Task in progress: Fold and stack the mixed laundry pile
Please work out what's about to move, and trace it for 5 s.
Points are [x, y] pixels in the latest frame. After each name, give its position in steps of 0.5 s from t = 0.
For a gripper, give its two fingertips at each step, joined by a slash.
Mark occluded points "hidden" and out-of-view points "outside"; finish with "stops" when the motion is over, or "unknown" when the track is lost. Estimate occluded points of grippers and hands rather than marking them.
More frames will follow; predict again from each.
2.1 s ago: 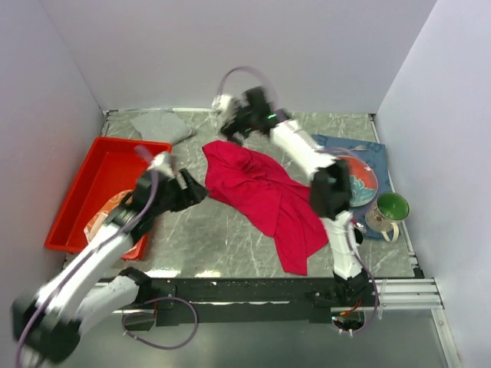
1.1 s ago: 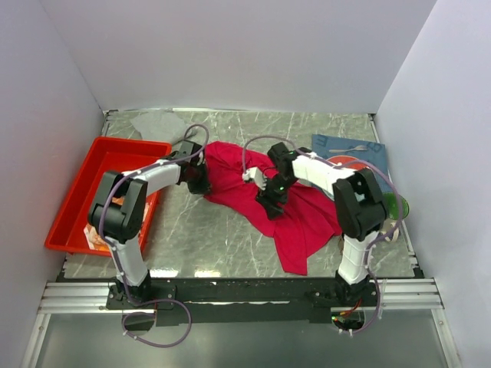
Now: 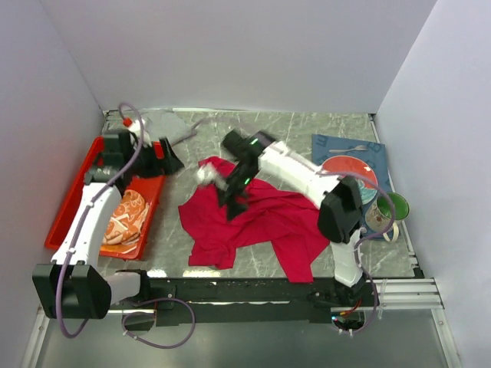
red T-shirt: [262, 221] [262, 221] [262, 219] [245, 192] [237, 192] [237, 192] [237, 192] [240, 195] [245, 226] stops
robot's left gripper: [161, 169]/[183, 165] [204, 218]/[224, 220] [211, 238]/[218, 237] [206, 237]/[213, 236] [194, 207]/[212, 206] [216, 227]/[232, 235] [220, 242]/[220, 242] [220, 240]/[220, 240] [206, 248]/[222, 251] [186, 169]/[203, 169] [188, 161]/[204, 163]
robot's right gripper: [227, 221]/[220, 208] [246, 193]/[249, 182] [241, 192]/[241, 192] [226, 113]/[233, 100] [262, 179]/[263, 163] [284, 220]/[286, 210] [293, 222]/[293, 222] [301, 210]/[301, 210] [314, 224]/[314, 215] [298, 168]/[300, 159] [301, 174]/[303, 169]

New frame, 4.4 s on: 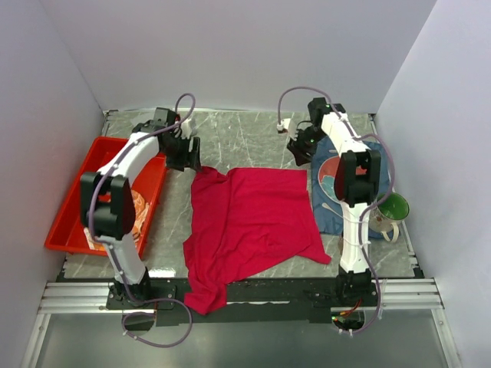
red T-shirt: [245, 226] [245, 226] [246, 226] [246, 225] [246, 224] [247, 210] [242, 160] [231, 99] [236, 129] [240, 170] [238, 188]
robot's left gripper: [185, 170]/[202, 170] [188, 164]/[204, 166] [191, 162]/[205, 164] [192, 168]/[201, 169] [195, 168]/[199, 169] [196, 160]/[196, 160] [164, 89]/[164, 89] [139, 14]/[139, 14] [94, 0]/[94, 0] [179, 104]/[179, 104] [179, 116]/[179, 116]
robot's right gripper: [297, 166]/[299, 157] [301, 174]/[303, 168] [302, 173]/[302, 173] [303, 165]/[303, 165] [302, 166]/[302, 166] [302, 161]/[302, 161] [311, 90]/[311, 90] [356, 18]/[356, 18] [391, 11]/[391, 11] [307, 125]/[307, 125] [304, 120]/[304, 120]

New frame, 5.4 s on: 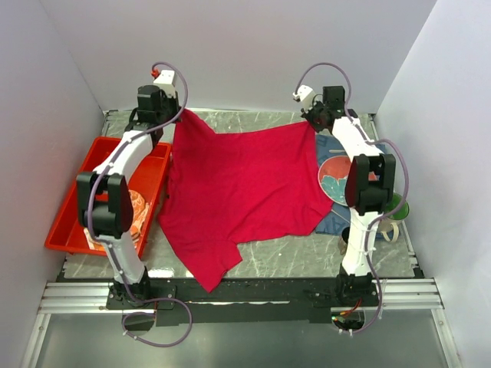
red T-shirt: [237, 190] [238, 199] [237, 207] [236, 210] [236, 210] [236, 210] [237, 204] [238, 193] stops
robot's left gripper: [180, 109]/[180, 109] [184, 145]/[184, 145] [188, 169]/[188, 169] [187, 188]/[187, 188] [183, 197]/[195, 197] [205, 177]/[205, 177] [204, 168]/[205, 168] [196, 139]/[207, 138] [212, 187]/[224, 194] [208, 237]/[222, 243] [199, 250]/[216, 253]
robot's right gripper: [312, 123]/[312, 123] [312, 142]/[312, 142] [322, 159]/[322, 159] [322, 162]/[322, 162] [315, 164]/[321, 155] [287, 158]/[287, 158] [296, 153]/[296, 153] [290, 154]/[296, 141] [314, 202]/[311, 188] [311, 206]/[306, 194] [308, 203]/[308, 203]

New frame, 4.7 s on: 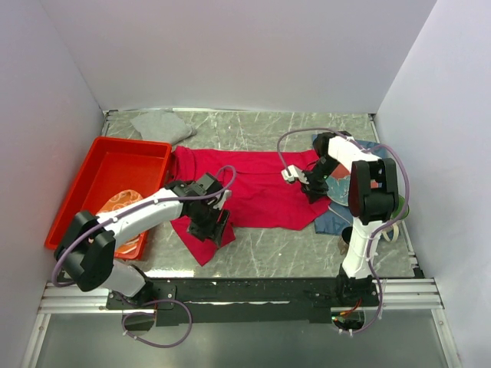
red T-shirt: [238, 193] [238, 193] [238, 193] [238, 193] [242, 190] [245, 181] [245, 176] stops
robot's left gripper: [205, 241]/[220, 246] [192, 256]/[216, 258] [200, 261]/[207, 261] [199, 265]/[199, 265] [202, 223]/[202, 223] [185, 173]/[185, 173] [186, 149]/[186, 149] [190, 139]/[190, 139] [186, 142]/[186, 142] [184, 142]/[193, 140] [184, 151]/[187, 150]
robot's right gripper: [310, 204]/[307, 198] [309, 206]/[309, 206] [312, 203]/[312, 203] [313, 201]/[313, 201] [316, 196]/[316, 196] [320, 184]/[320, 184] [325, 177]/[325, 177] [327, 174]/[327, 174] [328, 176]/[328, 176] [326, 167]/[329, 164] [286, 176]/[288, 167]

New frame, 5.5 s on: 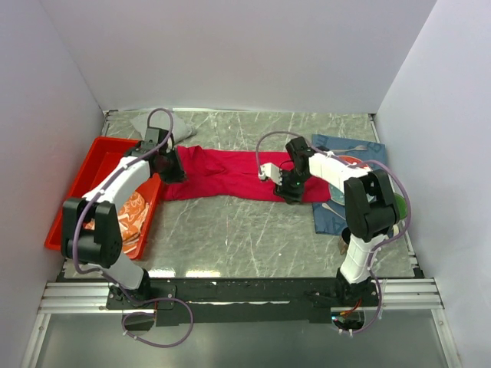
red T-shirt: [245, 174] [245, 185] [245, 207] [245, 211] [245, 211] [246, 211] [248, 210] [251, 206] [255, 202] [259, 199] [259, 199]
robot's left gripper: [183, 181]/[188, 179] [177, 175]/[182, 173] [174, 172]/[178, 171] [169, 172]/[178, 168] [170, 185]/[178, 181] [171, 189]/[178, 185] [182, 195]/[183, 194] [186, 188]/[187, 188] [200, 155]/[200, 155] [221, 140]/[225, 138] [204, 136]/[214, 134]
robot's right gripper: [288, 203]/[288, 192] [286, 204]/[286, 204] [263, 241]/[257, 233] [234, 169]/[240, 163] [205, 195]/[210, 183] [222, 183]/[222, 183] [230, 178]/[236, 171] [245, 183]/[252, 178] [269, 192]/[269, 192] [274, 186]/[282, 181] [284, 218]/[286, 215]

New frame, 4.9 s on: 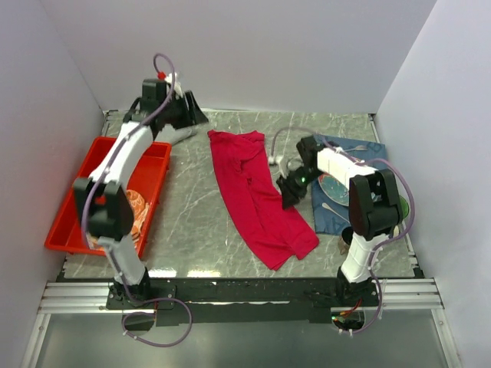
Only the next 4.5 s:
red T-shirt: [259, 199] [257, 200] [250, 203] [250, 203] [248, 196] [245, 191] stops
robot's left gripper: [198, 124]/[209, 121] [196, 204]/[208, 201] [189, 193]/[201, 190] [217, 173]/[221, 171] [220, 156]/[223, 155] [194, 144]/[208, 138] [220, 205]/[232, 215] [238, 247]/[243, 267] [230, 247]/[233, 267] [235, 244]/[236, 246]
robot's right gripper: [282, 209]/[284, 205] [272, 242]/[272, 240] [249, 232]/[249, 227] [270, 173]/[270, 173] [260, 164]/[260, 164] [260, 153]/[260, 153] [262, 177]/[268, 168] [286, 266]/[277, 246] [293, 262]/[287, 242] [275, 237]/[273, 216]

